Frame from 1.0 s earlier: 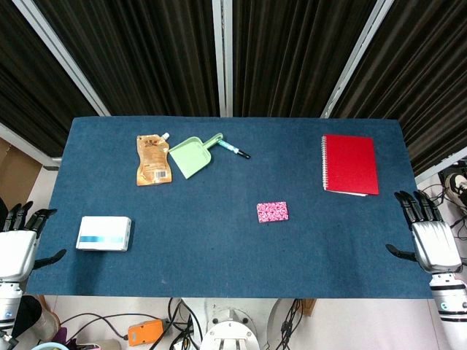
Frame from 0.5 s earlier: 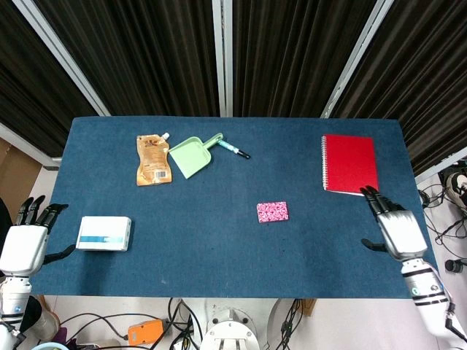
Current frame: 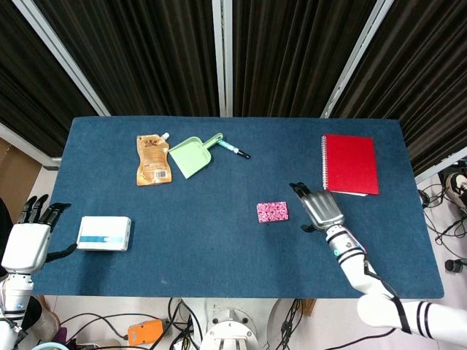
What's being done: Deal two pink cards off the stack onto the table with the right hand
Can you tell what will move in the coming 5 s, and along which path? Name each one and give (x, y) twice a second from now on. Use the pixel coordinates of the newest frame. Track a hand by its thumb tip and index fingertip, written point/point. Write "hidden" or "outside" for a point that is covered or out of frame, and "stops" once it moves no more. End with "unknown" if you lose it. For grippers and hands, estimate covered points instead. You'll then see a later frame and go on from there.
pink patterned card: (272, 211) (272, 211) (272, 211) (272, 211) (272, 210) (276, 215) (282, 241) stops
right robot hand: (301, 227)/(290, 184) (284, 227)/(273, 192) (277, 226)/(266, 196) (275, 225)/(266, 196) (275, 223)/(265, 194) (281, 229)/(270, 200) (288, 253)/(274, 227) (290, 257)/(270, 229) (294, 252)/(274, 212) (285, 229)/(271, 193) (279, 225)/(267, 192)

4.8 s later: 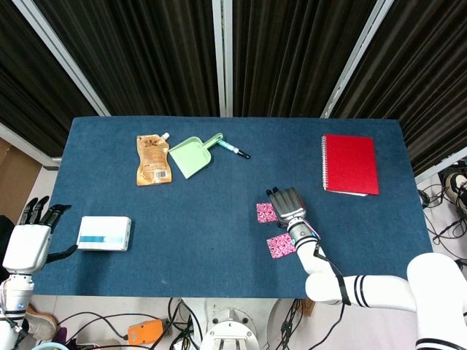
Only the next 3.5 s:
pink patterned card: (271, 212) (271, 212) (270, 211) (270, 211) (271, 209) (301, 204) (319, 213) (323, 217)
right robot hand: (279, 225)/(267, 192) (279, 224)/(267, 193) (278, 223)/(267, 194) (278, 222)/(267, 194) (279, 221)/(268, 193) (308, 218)/(301, 188) (327, 226)/(320, 197) (337, 224)/(331, 188)

